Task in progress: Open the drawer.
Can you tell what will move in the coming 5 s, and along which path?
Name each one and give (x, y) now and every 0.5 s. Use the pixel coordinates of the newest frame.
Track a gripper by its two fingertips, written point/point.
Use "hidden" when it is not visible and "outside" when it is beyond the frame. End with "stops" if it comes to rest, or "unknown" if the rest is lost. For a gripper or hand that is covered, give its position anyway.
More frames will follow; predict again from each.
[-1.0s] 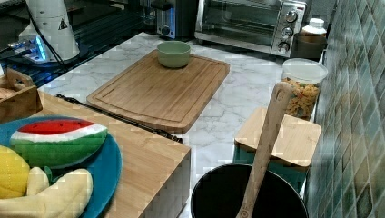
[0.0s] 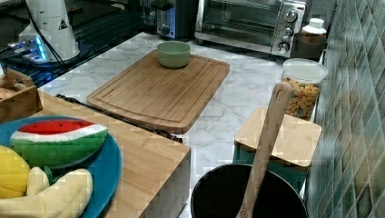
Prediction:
black robot gripper: outside outside (137, 37)/(167, 26) (135, 49)/(165, 38) (132, 69)/(163, 56) (133, 82)/(163, 69) (133, 96)/(163, 81) (133, 110)/(162, 94) (119, 120)/(152, 105) (107, 128)/(142, 114) (111, 130)/(146, 116)

